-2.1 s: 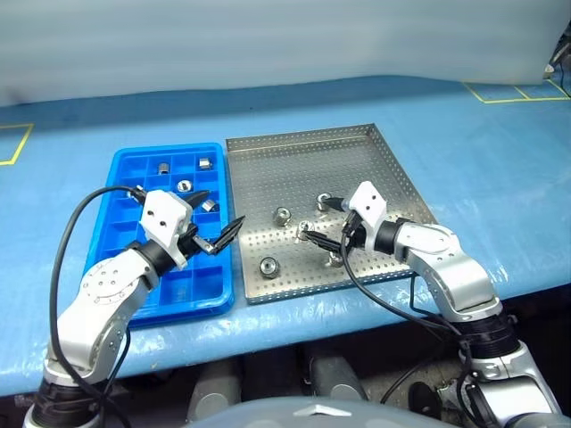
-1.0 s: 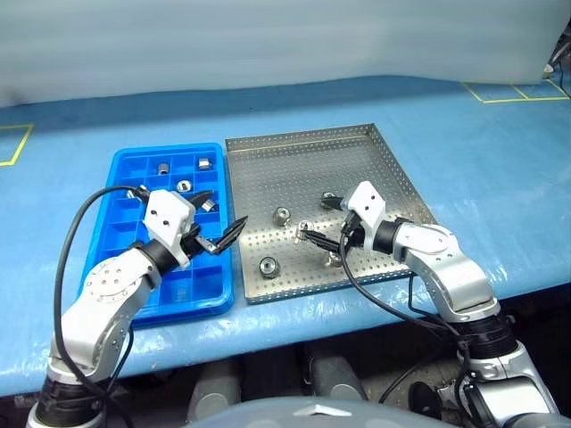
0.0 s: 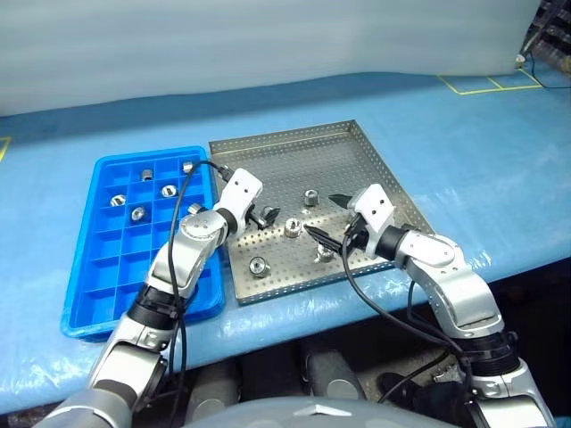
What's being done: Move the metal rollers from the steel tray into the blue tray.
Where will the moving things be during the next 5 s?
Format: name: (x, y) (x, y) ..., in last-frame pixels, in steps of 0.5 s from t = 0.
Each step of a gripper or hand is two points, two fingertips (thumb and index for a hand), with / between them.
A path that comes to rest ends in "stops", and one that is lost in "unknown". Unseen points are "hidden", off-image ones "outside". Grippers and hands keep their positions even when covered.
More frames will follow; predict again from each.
metal roller: (269, 215) (263, 215) (260, 215) (210, 209) (149, 202) (118, 237) (128, 234) (128, 235) (112, 244) (101, 250) (94, 254)
metal roller: (259, 267) (253, 267) (251, 267) (251, 267) (252, 267) (272, 265) (274, 265) (272, 265) (261, 264) (254, 262) (247, 259)
metal roller: (293, 228) (287, 228) (285, 229) (286, 230) (288, 230) (311, 232) (312, 233) (311, 232) (299, 231) (290, 230) (284, 230)
metal roller: (326, 251) (319, 249) (317, 248) (317, 248) (319, 249) (338, 257) (340, 258) (338, 256) (328, 252) (319, 250) (314, 249)
metal roller: (311, 198) (303, 198) (299, 197) (299, 197) (302, 198) (327, 202) (328, 202) (329, 201) (316, 198) (306, 196) (298, 195)
blue compartment tray: (146, 240) (139, 244) (136, 247) (136, 246) (138, 244) (166, 228) (168, 227) (165, 228) (150, 237) (139, 244) (133, 248)
left gripper: (256, 196)/(280, 209) (256, 207)/(277, 218) (254, 212)/(269, 218) (204, 205)/(223, 210) (143, 197)/(165, 202) (111, 231)/(131, 233) (120, 224)/(142, 223) (229, 190)/(261, 210) (250, 217)/(273, 237) (252, 238)/(270, 253) (253, 246)/(266, 255)
right gripper: (328, 197)/(303, 226) (331, 195)/(305, 224) (334, 193)/(307, 221) (323, 195)/(298, 225) (310, 199)/(287, 230) (301, 201)/(279, 232) (302, 202)/(280, 234) (317, 204)/(295, 236) (324, 204)/(302, 236) (329, 202)/(305, 233) (331, 200)/(305, 230)
human hand: outside outside (546, 310)/(542, 306) (524, 277)/(510, 268) (502, 237)/(476, 224) (532, 263)/(507, 248) (532, 259)/(509, 250) (531, 258)/(507, 248) (514, 243)/(490, 234) (501, 233)/(477, 225) (493, 226)/(469, 219)

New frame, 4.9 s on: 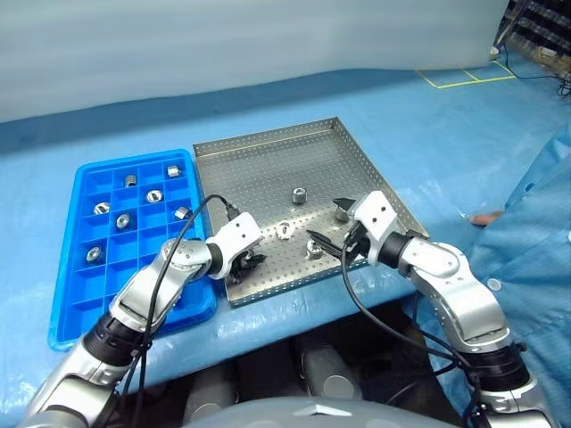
metal roller: (95, 254) (94, 255) (95, 254) (91, 254) (87, 253) (93, 249) (102, 243) (116, 241) (121, 243) hidden hidden
metal roller: (247, 259) hidden hidden hidden (230, 248) (234, 247) (240, 248) (246, 247) (246, 247) (247, 246) (241, 247)
metal roller: (285, 230) (283, 230) (285, 230) (285, 230) (285, 231) (291, 231) (298, 231) (304, 231) (303, 231) (305, 231) (298, 231)
metal roller: (314, 249) (313, 249) (314, 249) (315, 249) (315, 250) (320, 251) (326, 254) (332, 256) (331, 256) (333, 256) (327, 252)
metal roller: (299, 195) (296, 196) (298, 196) (299, 196) (301, 195) (306, 196) (313, 198) (320, 199) (319, 198) (321, 198) (313, 197)
blue compartment tray: (133, 248) (132, 248) (133, 248) (129, 247) (125, 246) (132, 243) (141, 239) (155, 237) (160, 238) (163, 235) (153, 241)
left gripper: (252, 248)/(267, 257) (257, 240)/(262, 247) (242, 243)/(269, 251) (238, 240)/(262, 251) (235, 238)/(255, 251) (211, 243)/(233, 255) (185, 254)/(206, 267) (193, 254)/(216, 267) (211, 240)/(229, 265) (215, 207)/(225, 243) (234, 209)/(236, 239)
right gripper: (332, 200)/(306, 230) (327, 199)/(301, 229) (322, 196)/(296, 227) (322, 197)/(296, 228) (322, 198)/(296, 228) (316, 199)/(291, 230) (308, 201)/(283, 232) (307, 201)/(284, 232) (307, 201)/(284, 232) (306, 199)/(283, 230) (299, 206)/(275, 239)
human hand: (493, 226)/(469, 219) (492, 226)/(467, 218) (494, 226)/(470, 220) (494, 226)/(470, 220) (494, 226)/(470, 219) (502, 233)/(478, 225) (513, 241)/(489, 232) (522, 249)/(498, 239) (520, 248)/(496, 238) (522, 250)/(498, 240) (513, 241)/(489, 232)

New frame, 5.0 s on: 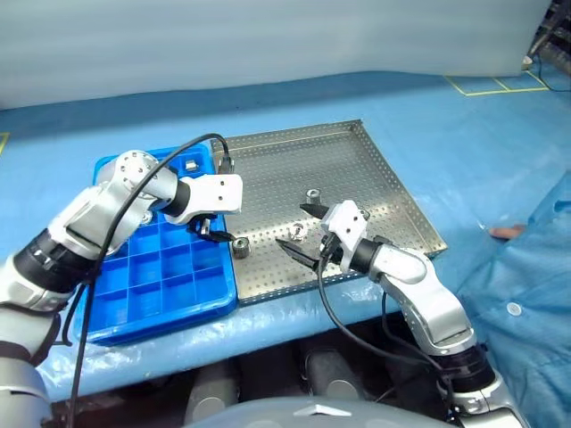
metal roller: (241, 247) (222, 252) (216, 253) (211, 252) (211, 251) hidden (233, 243) (231, 249) (230, 255) (227, 260) (223, 261)
metal roller: (298, 231) (277, 229) (269, 230) (263, 230) (262, 230) (267, 229) (280, 229) (279, 229) (279, 229) (277, 229) (272, 230)
metal roller: (327, 252) (308, 246) (300, 244) (294, 243) (294, 243) (298, 244) (310, 248) (309, 247) (309, 247) (308, 246) (303, 245)
metal roller: (313, 197) (289, 193) (281, 193) (274, 193) (273, 193) (277, 193) (293, 193) (292, 194) (291, 194) (290, 194) (284, 194)
blue compartment tray: (153, 241) (133, 256) (124, 262) (118, 267) (118, 267) (122, 263) (137, 251) (136, 252) (135, 253) (134, 255) (128, 259)
left gripper: (234, 209)/(236, 239) (234, 226)/(227, 252) (226, 237)/(218, 260) (219, 247)/(210, 267) (219, 247)/(210, 264) (253, 216)/(252, 235) (212, 210)/(222, 226) (221, 220)/(227, 238) (230, 230)/(232, 250) (235, 238)/(233, 260) (231, 247)/(227, 268)
right gripper: (299, 206)/(275, 239) (294, 214)/(269, 250) (293, 214)/(268, 249) (292, 212)/(267, 247) (294, 210)/(268, 244) (290, 210)/(266, 245) (278, 220)/(260, 259) (286, 222)/(265, 259) (293, 224)/(271, 259) (299, 225)/(276, 259) (299, 222)/(275, 257)
human hand: (513, 241)/(489, 232) (483, 218)/(459, 211) (472, 210)/(448, 204) (463, 204)/(439, 199) (462, 203)/(438, 198) (467, 207)/(443, 202) (487, 219)/(463, 213) (486, 219)/(462, 213) (485, 219)/(460, 212) (482, 218)/(458, 211) (475, 213)/(451, 207)

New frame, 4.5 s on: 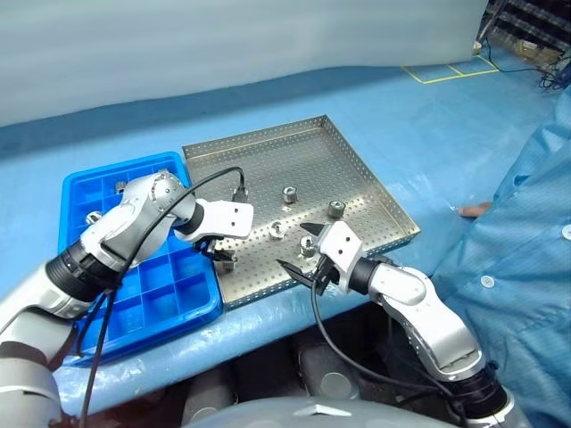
metal roller: hidden hidden hidden hidden hidden hidden (137, 235) (136, 235) (132, 237) (108, 252) (97, 259)
metal roller: (227, 260) (223, 261) (219, 262) (235, 252) (220, 209) (176, 234) (142, 265) (128, 282) hidden (106, 318) (99, 328)
metal roller: (277, 229) (272, 230) (267, 230) (271, 229) (277, 231) hidden hidden hidden (310, 231) (292, 230) (302, 226)
metal roller: (308, 246) (303, 245) (299, 244) (302, 244) hidden hidden hidden hidden (338, 256) (321, 250) (312, 249)
metal roller: (290, 194) (284, 194) (278, 194) (282, 193) (291, 194) (309, 197) (325, 200) (330, 200) (327, 200) hidden (298, 197)
blue compartment tray: (134, 255) (128, 259) (123, 263) (127, 260) (135, 254) (154, 242) (169, 234) (174, 231) (171, 232) (150, 245) (140, 251)
left gripper: (235, 238)/(233, 260) (231, 247)/(227, 268) (227, 256)/(221, 276) (242, 247)/(238, 265) (227, 199)/(240, 218) (180, 226)/(196, 235) (142, 256)/(162, 261) (161, 243)/(189, 253) (256, 184)/(283, 207) (277, 208)/(297, 228) (278, 213)/(297, 235)
right gripper: (299, 225)/(276, 259) (299, 222)/(275, 257) (299, 219)/(275, 254) (297, 220)/(274, 254) (250, 226)/(235, 273) (255, 227)/(241, 271) (261, 222)/(247, 263) (279, 214)/(261, 252) (317, 198)/(293, 230) (332, 205)/(304, 236) (331, 204)/(303, 235)
human hand: (482, 218)/(458, 211) (475, 213)/(451, 207) (468, 209)/(444, 203) (472, 211)/(448, 205) (484, 220)/(460, 214) (507, 237)/(483, 230) (526, 253)/(502, 245) (509, 240)/(484, 235) (449, 193)/(421, 197) (296, 211)/(285, 187) (306, 222)/(285, 207)

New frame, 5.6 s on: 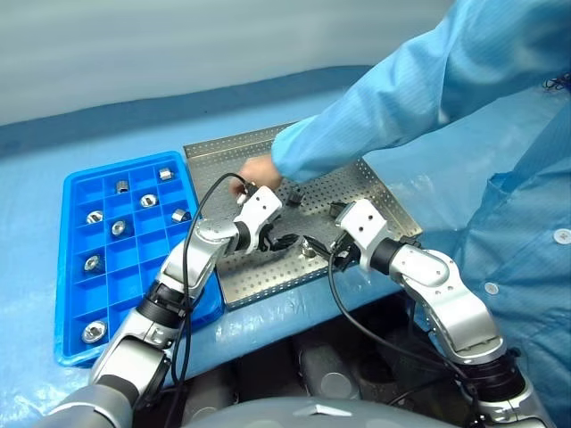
metal roller: (93, 263) (92, 264) (89, 266) (81, 273) (83, 271) hidden hidden hidden hidden hidden hidden
metal roller: (95, 332) (94, 333) (91, 336) (86, 343) (86, 343) hidden hidden (123, 304) hidden hidden (119, 309)
metal roller: (244, 200) (242, 207) (239, 208) (232, 209) (234, 208) (253, 206) (271, 204) (271, 204) (265, 201) (256, 193) (247, 184)
metal roller: (309, 248) (308, 247) (305, 244) (296, 238) (259, 221) (184, 238) (147, 255) (149, 254) hidden hidden (151, 261)
metal roller: (295, 196) (292, 196) (286, 196) (280, 195) (286, 194) (306, 196) (322, 198) (323, 199) hidden hidden (319, 197)
blue compartment tray: (136, 255) (135, 255) (132, 257) (125, 263) (126, 262) (146, 248) (164, 236) stops
left gripper: (281, 216)/(299, 236) (291, 224)/(307, 246) (303, 233)/(316, 257) (298, 229)/(309, 247) (262, 212)/(278, 226) (184, 226)/(204, 236) (141, 239)/(167, 245) (156, 224)/(186, 232) (178, 216)/(205, 226) (165, 221)/(193, 229) (152, 226)/(181, 233)
right gripper: (330, 204)/(302, 235) (331, 207)/(304, 238) (333, 210)/(306, 243) (328, 213)/(299, 246) (298, 223)/(277, 257) (285, 223)/(265, 257) (287, 221)/(266, 253) (290, 208)/(267, 235) (287, 187)/(261, 207) (270, 182)/(247, 197) (253, 177)/(234, 187)
human hand: (252, 198)/(234, 193) (341, 205)/(329, 195) (459, 213)/(459, 196) (452, 217)/(456, 200) (456, 215)/(463, 201) (481, 231)/(490, 220) (504, 248)/(515, 238) (505, 248)/(516, 239) (501, 245)/(512, 236) stops

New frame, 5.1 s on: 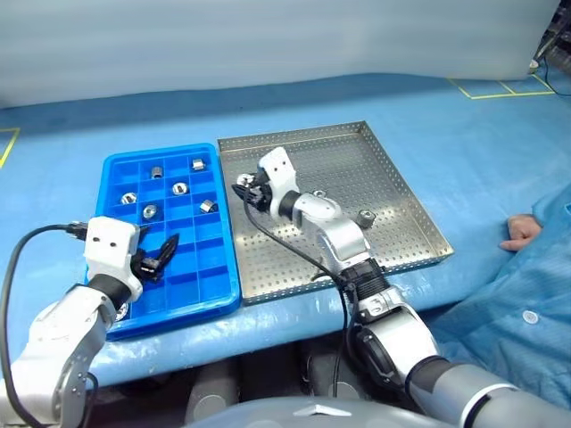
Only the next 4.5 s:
metal roller: hidden hidden (134, 235) (134, 235) (137, 233) hidden (120, 243) stops
metal roller: (245, 183) (222, 196) (206, 210) (197, 212) (196, 218) (202, 229) hidden hidden hidden hidden
metal roller: (319, 197) (328, 200) (332, 202) (333, 202) (338, 203) (343, 203) hidden (309, 177) (292, 204) (284, 232)
blue compartment tray: (161, 238) (170, 233) (172, 232) (171, 232) (177, 229) (178, 229) (158, 237) stops
left gripper: (150, 226)/(178, 234) (137, 237)/(168, 244) (128, 244)/(161, 251) (130, 248)/(163, 253) (151, 242)/(183, 246) (195, 220)/(222, 229) (221, 210)/(246, 222) (214, 214)/(240, 225) (210, 214)/(237, 225) (209, 213)/(236, 224)
right gripper: (250, 176)/(231, 185) (227, 189)/(210, 202) (211, 202)/(194, 216) (203, 203)/(186, 220) (225, 198)/(208, 215) (287, 187)/(267, 202) (319, 184)/(300, 194) (325, 183)/(309, 190) (323, 185)/(307, 194) (305, 210)/(286, 223)
human hand: (501, 244)/(513, 236) (511, 252)/(526, 245) (517, 257)/(532, 249) (521, 259)/(535, 251) (526, 264)/(540, 256) (509, 249)/(515, 241) (391, 167)/(364, 160) (323, 171)/(307, 166) (289, 186)/(276, 184) (400, 219)/(388, 216)

